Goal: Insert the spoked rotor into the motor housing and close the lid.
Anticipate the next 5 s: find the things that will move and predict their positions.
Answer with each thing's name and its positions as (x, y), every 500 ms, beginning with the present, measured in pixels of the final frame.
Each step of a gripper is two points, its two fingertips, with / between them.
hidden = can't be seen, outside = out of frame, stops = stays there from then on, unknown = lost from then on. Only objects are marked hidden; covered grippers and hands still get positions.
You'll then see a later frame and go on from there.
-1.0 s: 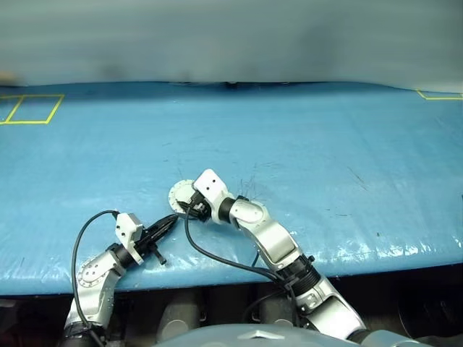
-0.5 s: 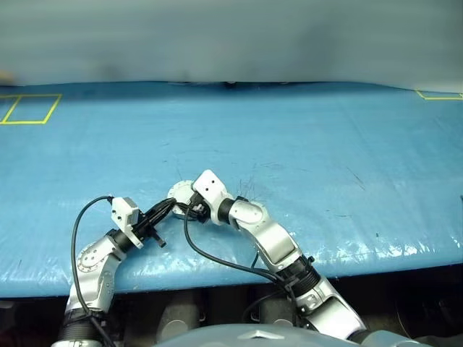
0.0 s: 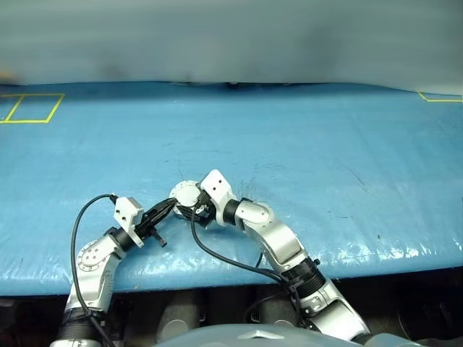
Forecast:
round silver motor housing: (188, 200) (188, 200) (188, 200) (190, 197) (194, 193) (197, 188) (195, 176) (185, 173) (183, 175) (182, 175) (167, 164)
left gripper: (175, 198)/(176, 201) (175, 199)/(176, 202) (174, 199)/(175, 202) (171, 197)/(173, 200) (167, 193)/(168, 196) (168, 186)/(169, 191) (175, 180)/(175, 187) (180, 172)/(180, 185) (176, 170)/(176, 183) (174, 169)/(175, 183) (148, 162)/(152, 169)
right gripper: (177, 206)/(180, 215) (196, 200)/(198, 207) (198, 200)/(201, 207) (200, 197)/(203, 204) (206, 190)/(209, 198) (212, 183)/(215, 191) (213, 173)/(214, 182) (204, 171)/(206, 181) (202, 171)/(204, 180) (201, 168)/(205, 177) (206, 167)/(211, 176)

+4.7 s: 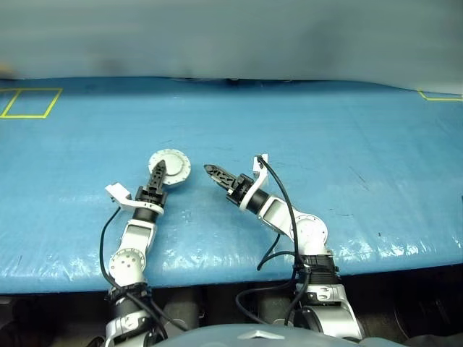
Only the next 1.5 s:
round silver motor housing: (169, 168) (166, 161) (163, 153) (161, 150)
left gripper: (163, 160)/(163, 175) (135, 163)/(142, 164) (107, 165)/(121, 154) (110, 156)/(133, 149)
right gripper: (204, 166)/(208, 174) (209, 169)/(213, 177) (213, 172)/(217, 179) (221, 171)/(236, 170)

